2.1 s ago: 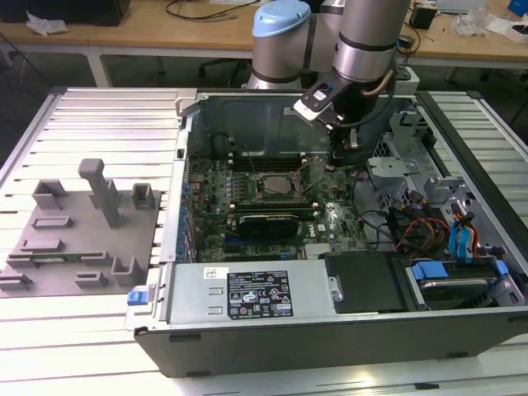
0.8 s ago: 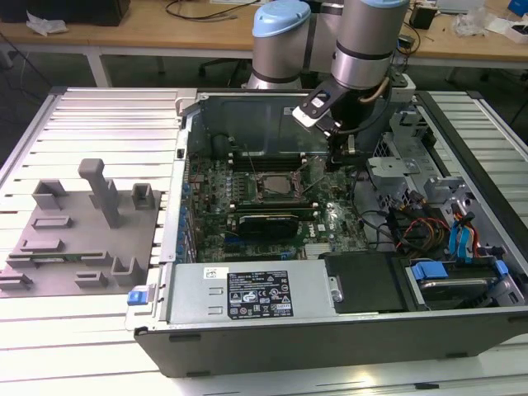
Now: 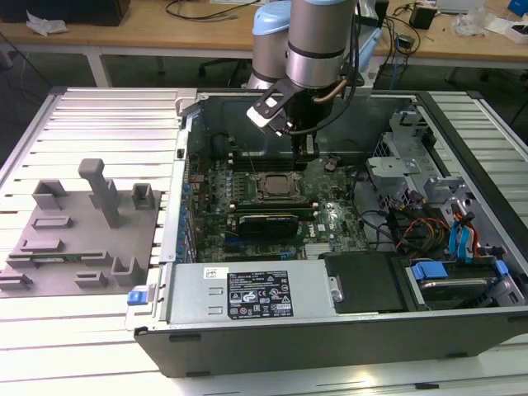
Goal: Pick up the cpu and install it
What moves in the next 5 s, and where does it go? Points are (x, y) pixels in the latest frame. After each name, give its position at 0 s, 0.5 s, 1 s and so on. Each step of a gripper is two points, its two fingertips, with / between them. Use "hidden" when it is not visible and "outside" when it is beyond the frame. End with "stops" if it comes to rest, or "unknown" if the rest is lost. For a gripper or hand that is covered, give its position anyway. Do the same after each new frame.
gripper: (298, 170)/(297, 170) (295, 170)/(295, 170) (294, 171)/(294, 171) (290, 173)/(290, 173) (285, 175)/(285, 174) stops

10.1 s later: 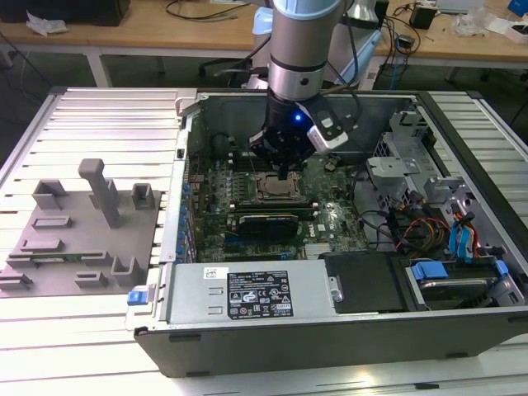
gripper: (282, 178)/(281, 178) (279, 181)/(278, 181) (279, 181)/(278, 181) (279, 181)/(278, 181) (279, 180)/(278, 180) (279, 178)/(279, 178) (280, 174)/(279, 174) (280, 168)/(280, 168) (280, 167)/(280, 168) (270, 168)/(270, 168) (260, 168)/(259, 168)

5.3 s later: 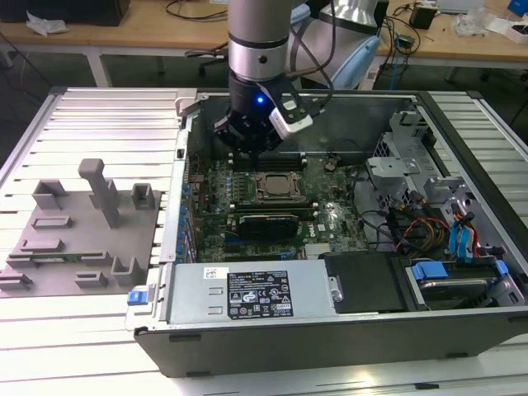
thin metal socket lever: (250, 160) (250, 160) (250, 160) (250, 160) (250, 160) (250, 160) (250, 160) (254, 160) (260, 161) (271, 164) (273, 165)
gripper: (253, 168)/(253, 168) (244, 168)/(244, 168) (242, 164)/(241, 164) (240, 157)/(239, 157) (239, 154)/(239, 154) (239, 155)/(239, 155) (241, 154)/(240, 154) (247, 154)/(247, 154) (256, 155)/(256, 155) (260, 155)/(260, 155) (260, 156)/(260, 156)

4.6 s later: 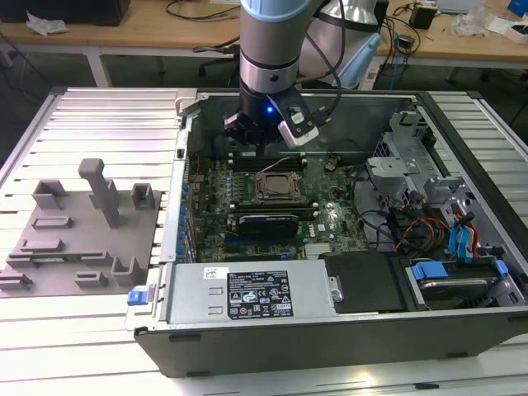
gripper: (260, 155)/(260, 155) (261, 157)/(260, 157) (262, 159)/(262, 159) (264, 162)/(264, 162) (267, 163)/(267, 163) (272, 164)/(271, 163) (273, 162)/(273, 162) stops

